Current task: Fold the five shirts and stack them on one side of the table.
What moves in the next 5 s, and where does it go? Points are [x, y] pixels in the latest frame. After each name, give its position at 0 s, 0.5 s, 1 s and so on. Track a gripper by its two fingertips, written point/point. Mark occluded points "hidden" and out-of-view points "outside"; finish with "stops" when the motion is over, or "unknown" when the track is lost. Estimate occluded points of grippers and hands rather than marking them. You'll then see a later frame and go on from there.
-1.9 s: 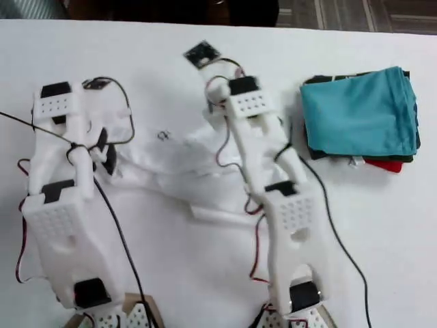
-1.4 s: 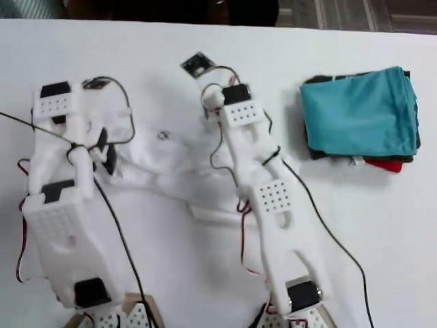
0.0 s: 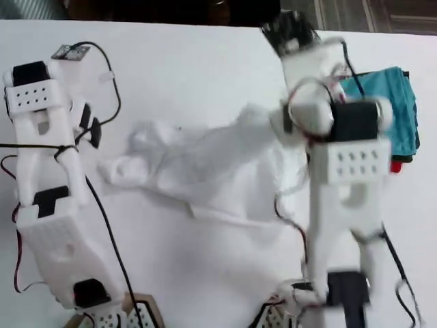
white printed T-shirt: [218, 166] [211, 175] [209, 179] [211, 180] [213, 179] [217, 169] [214, 148] [211, 153] [207, 158] [202, 165] [200, 170]
left gripper: [90, 132]/[96, 148] [129, 136]/[132, 147] [152, 139]/[153, 147] [164, 142]/[165, 148] [169, 135]/[168, 141] [154, 114]/[155, 118] [109, 111]/[109, 116] [107, 134]/[107, 140] [106, 157]/[104, 165] [102, 162]/[104, 187] [110, 156]/[113, 197]
right gripper: [288, 113]/[294, 111] [298, 170]/[304, 168] [302, 193]/[307, 190] [302, 193]/[307, 190] [303, 185]/[308, 182] [311, 142]/[317, 140] [321, 95]/[328, 93] [308, 98]/[314, 96] [295, 100]/[300, 99] [284, 110]/[290, 109] [282, 119]/[287, 118]

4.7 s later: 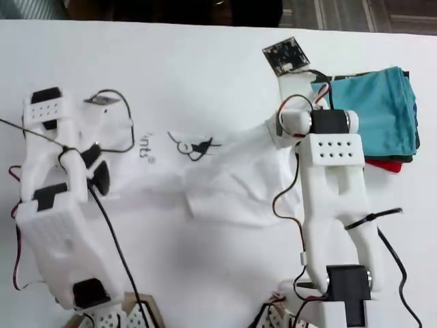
white printed T-shirt: [200, 169] [200, 170] [200, 171] [200, 171] [201, 169] [208, 162] [217, 140] [212, 131] [201, 125] [195, 122] [208, 122]
left gripper: [100, 152]/[105, 195] [116, 159]/[117, 199] [123, 173]/[124, 215] [130, 184]/[132, 211] [127, 188]/[125, 200] [119, 161]/[119, 168] [92, 135]/[92, 139] [64, 120]/[66, 124] [51, 123]/[53, 127] [46, 104]/[48, 109] [37, 120]/[38, 124]
right gripper: [282, 119]/[287, 118] [282, 120]/[287, 118] [282, 120]/[287, 118] [282, 120]/[287, 118] [282, 120]/[287, 118] [288, 102]/[294, 100] [304, 51]/[311, 50] [338, 34]/[354, 41] [347, 7]/[364, 14] [342, 0]/[356, 0] [369, 11]/[389, 20]

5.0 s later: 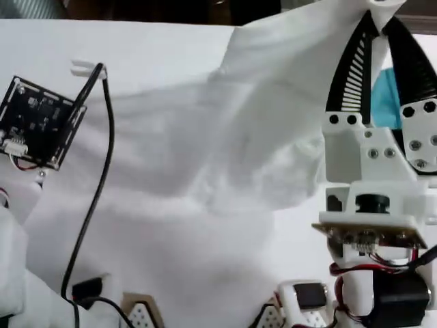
white printed T-shirt: [208, 122] [205, 126] [200, 133] [196, 140] [191, 147] [191, 157] [190, 168] [189, 177] [186, 183] [184, 188] [183, 189]
left gripper: [37, 120]/[38, 124] [34, 113]/[36, 118] [49, 105]/[51, 109] [65, 96]/[66, 101] [80, 87]/[81, 92] [88, 106]/[89, 111] [97, 124]/[97, 130] [99, 143]/[100, 150] [95, 178]/[95, 186] [98, 203]/[98, 211] [98, 209]/[98, 217]
right gripper: [369, 11]/[389, 20] [369, 14]/[389, 23] [336, 24]/[352, 30] [304, 34]/[315, 36] [271, 44]/[277, 43] [267, 72]/[273, 71] [263, 100]/[269, 98] [265, 128]/[270, 127] [270, 174]/[275, 172] [270, 213]/[275, 211] [269, 226]/[274, 223]

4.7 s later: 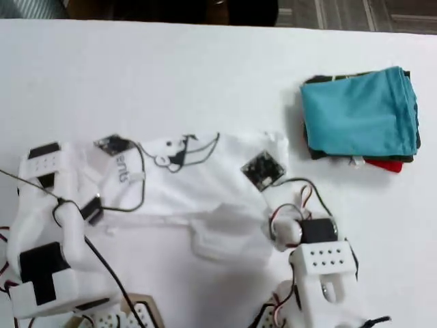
left gripper: [101, 208]/[101, 216] [97, 209]/[97, 217] [92, 210]/[92, 218] [89, 179]/[90, 186] [88, 157]/[88, 164] [88, 149]/[88, 158] [89, 145]/[88, 158] [89, 145]/[89, 167] [89, 146]/[91, 176] [91, 144]/[92, 170] [91, 138]/[92, 156]
right gripper: [269, 223]/[274, 221] [269, 227]/[274, 225] [268, 230]/[274, 228] [270, 206]/[282, 199] [267, 184]/[283, 175] [256, 166]/[273, 159] [250, 155]/[266, 150] [251, 156]/[263, 152] [252, 157]/[260, 154] stops

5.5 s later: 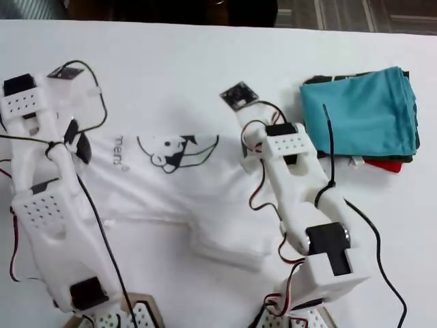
white printed T-shirt: [180, 188] [182, 183] [184, 177] stops
left gripper: [79, 133]/[88, 163] [94, 133]/[98, 153] [108, 133]/[107, 142] [107, 131]/[103, 141] [97, 148]/[92, 164] [92, 174]/[87, 194] [101, 180]/[95, 201] [103, 186]/[97, 207] [94, 191]/[89, 210] [83, 167]/[78, 184] [101, 180]/[96, 190]
right gripper: [252, 157]/[258, 155] [249, 148]/[256, 146] [247, 139]/[253, 136] [247, 136]/[260, 133] [252, 161]/[267, 156] [256, 190]/[270, 184] [256, 190]/[270, 185] [256, 191]/[270, 186] [256, 192]/[270, 187] [234, 225]/[249, 216] [231, 235]/[246, 226]

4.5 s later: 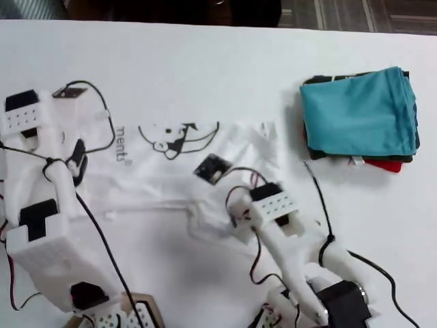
left gripper: [83, 167]/[78, 184] [101, 180]/[96, 190] stops
right gripper: [234, 225]/[249, 216] [231, 235]/[246, 226] [249, 232]/[261, 225] [239, 230]/[254, 221] [233, 244]/[246, 235] [233, 239]/[244, 232] [232, 235]/[243, 227] [228, 240]/[239, 232] [228, 249]/[236, 244] [234, 241]/[239, 237] [234, 207]/[239, 203]

